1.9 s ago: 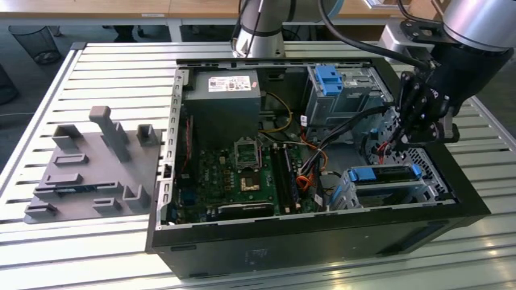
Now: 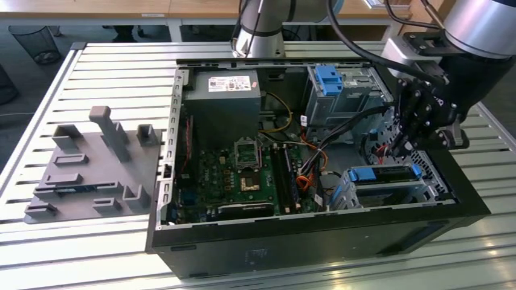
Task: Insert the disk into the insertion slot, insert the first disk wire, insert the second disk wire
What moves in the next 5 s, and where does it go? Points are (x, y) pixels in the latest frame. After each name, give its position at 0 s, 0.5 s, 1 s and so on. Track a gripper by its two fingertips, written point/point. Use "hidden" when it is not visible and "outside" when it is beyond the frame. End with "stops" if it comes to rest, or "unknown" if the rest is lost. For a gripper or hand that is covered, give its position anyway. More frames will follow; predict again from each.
black power connector with red wires: (389, 155) (390, 157) (391, 159) (391, 161) (392, 162) (393, 164) stops
gripper: (398, 150)/(400, 153) (399, 152)/(401, 156) (399, 154)/(401, 158) (400, 157)/(402, 160) (399, 157)/(401, 161) (400, 159)/(401, 163) stops

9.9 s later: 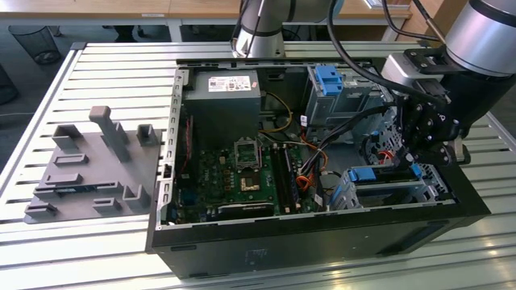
gripper: (401, 163)/(402, 163) (401, 163)/(401, 163) (401, 163)/(401, 163) (400, 163)/(400, 163) (397, 163)/(397, 164) (393, 162)/(393, 162) (390, 161)/(390, 161) (383, 162)/(383, 162) (383, 159)/(383, 159) (381, 156)/(381, 156) (379, 151)/(379, 152)

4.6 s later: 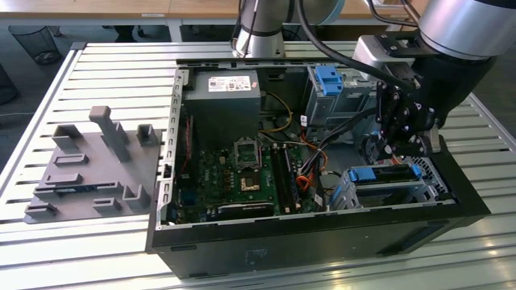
gripper: (381, 156)/(381, 156) (378, 150)/(378, 150) (376, 146)/(376, 146) (376, 143)/(376, 143) (376, 141)/(376, 141) (376, 140)/(376, 140) (375, 138)/(375, 138) (374, 135)/(374, 136) (370, 130)/(376, 141) stops

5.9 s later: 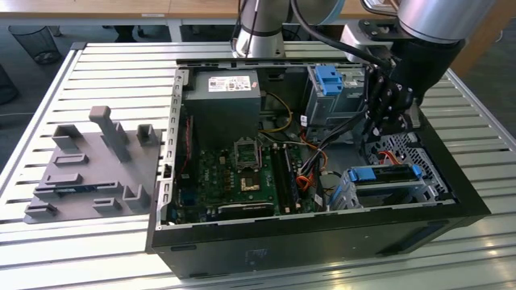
gripper: (367, 132)/(372, 142) (368, 135)/(370, 139) (370, 138)/(372, 142) (372, 141)/(374, 145) (371, 140)/(375, 148) (371, 142)/(376, 149) (374, 150)/(379, 157) (374, 150)/(377, 155) stops

